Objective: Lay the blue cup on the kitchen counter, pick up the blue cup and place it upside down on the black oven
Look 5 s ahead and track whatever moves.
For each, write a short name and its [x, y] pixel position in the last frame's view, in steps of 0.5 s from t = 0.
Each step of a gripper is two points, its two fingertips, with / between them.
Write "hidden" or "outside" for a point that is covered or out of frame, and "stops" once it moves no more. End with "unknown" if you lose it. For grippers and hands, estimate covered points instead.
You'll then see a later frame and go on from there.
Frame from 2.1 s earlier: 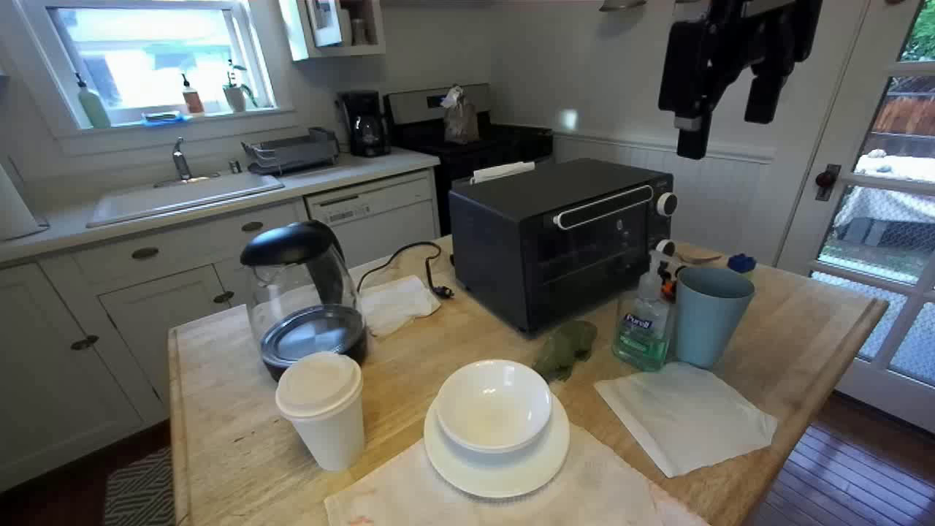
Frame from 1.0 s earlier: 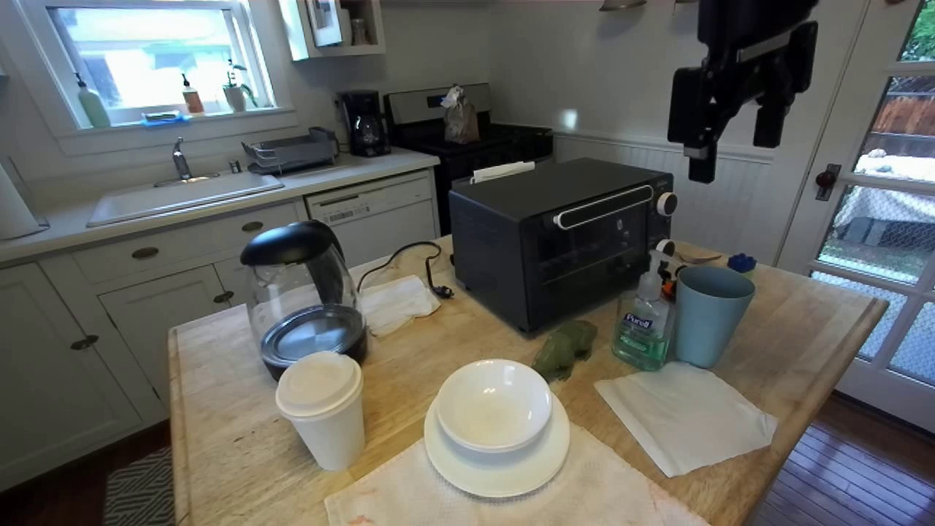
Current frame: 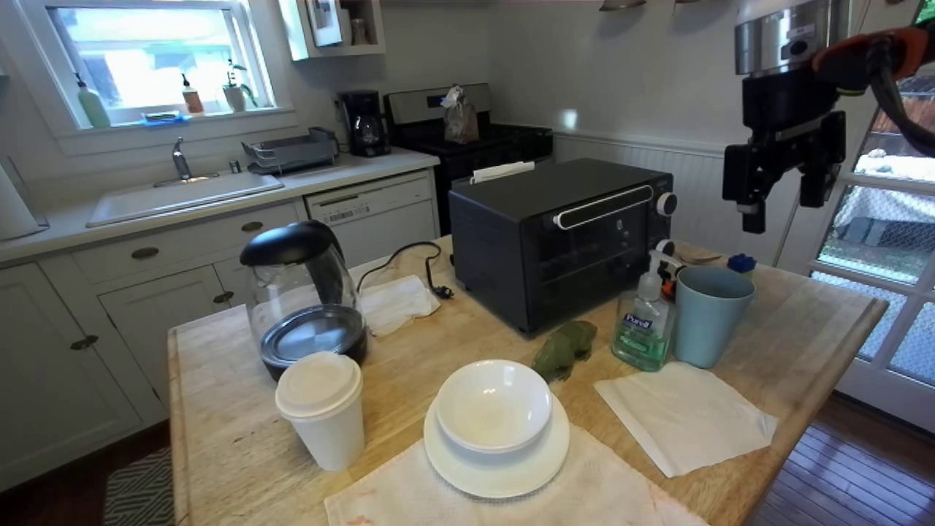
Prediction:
gripper: [809, 208]/[756, 232] [802, 226]/[750, 247] [807, 242]/[755, 263] [770, 269]/[724, 280] [760, 281]/[717, 289] [781, 271]/[739, 283] [787, 272]/[743, 287] [791, 287]/[745, 302] [793, 293]/[745, 307] [780, 316]/[723, 316] [785, 313]/[725, 307]

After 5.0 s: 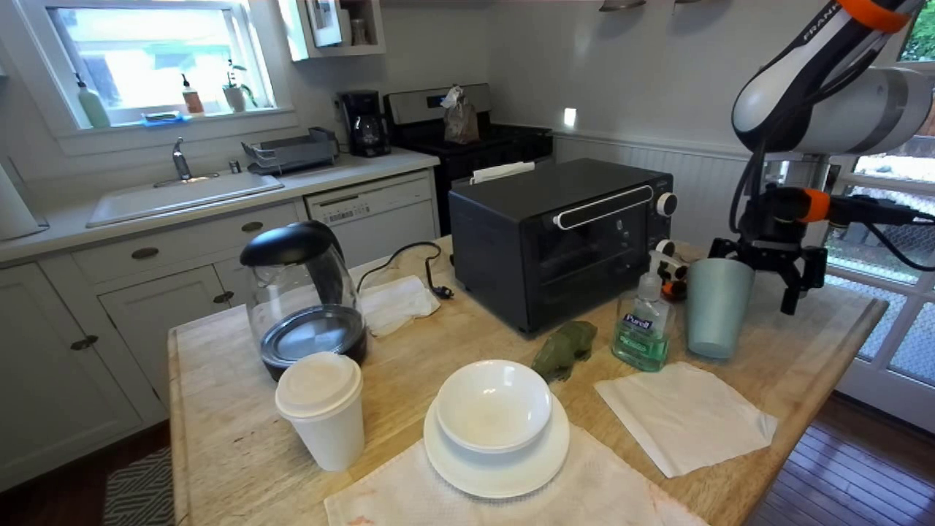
blue cup: [717, 308] [720, 332] [721, 334] [722, 334] [723, 335] [723, 335] [724, 336] [726, 337] [726, 331] [726, 324] [727, 311]
gripper: [785, 313]/[725, 307] [798, 314]/[731, 301] [803, 302]/[736, 288] [773, 279]/[708, 267] [773, 283]/[702, 274] [786, 311]/[710, 303] [777, 336]/[702, 324] [771, 346]/[698, 333] [772, 359]/[701, 347] [757, 356]/[701, 346] [750, 329]/[695, 319]

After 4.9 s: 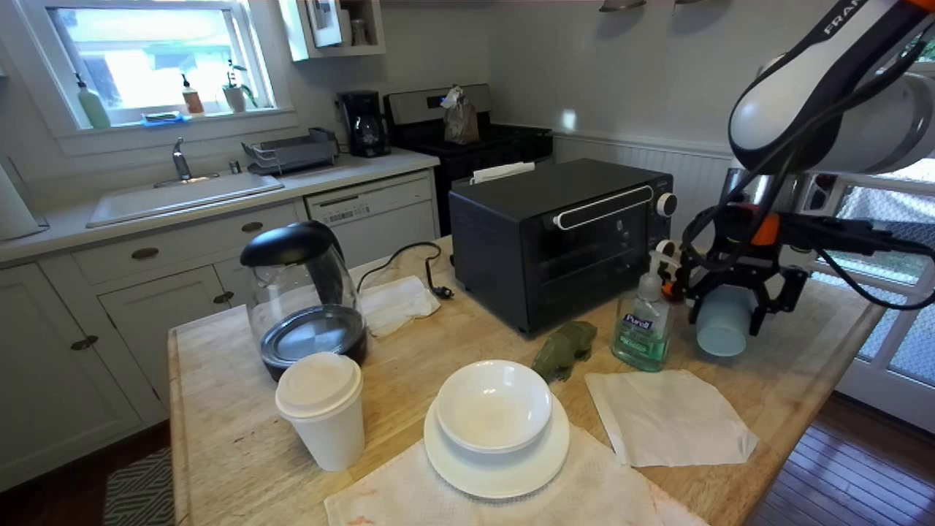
blue cup: [726, 317] [729, 274] [732, 231] [731, 232] [738, 219] [724, 195] [694, 169] [684, 162] [669, 151] [653, 140] [636, 135]
gripper: [749, 333]/[695, 323] [757, 294]/[700, 281] [755, 253]/[698, 238] [754, 254]/[697, 239] [760, 235]/[705, 218] [745, 204]/[691, 187] [706, 172]/[663, 155] [695, 162]/[654, 145] [685, 151]/[648, 134] [667, 126]/[632, 114] [638, 126]/[609, 118]

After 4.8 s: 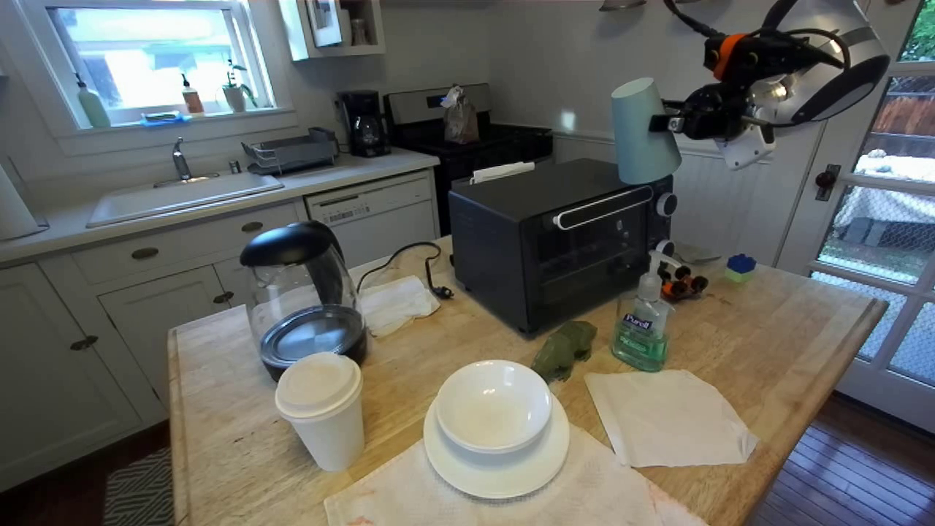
blue cup: [643, 133] [625, 137] [607, 142] [590, 146] stops
gripper: [651, 124]/[619, 115] [621, 125]/[594, 117] [601, 135]/[576, 126] [593, 139]/[569, 129] [593, 139]/[568, 128] [598, 140]/[570, 127] [609, 128]/[577, 111] [640, 108]/[598, 83] [663, 98]/[617, 63] [692, 108]/[647, 68] [698, 111]/[664, 71]

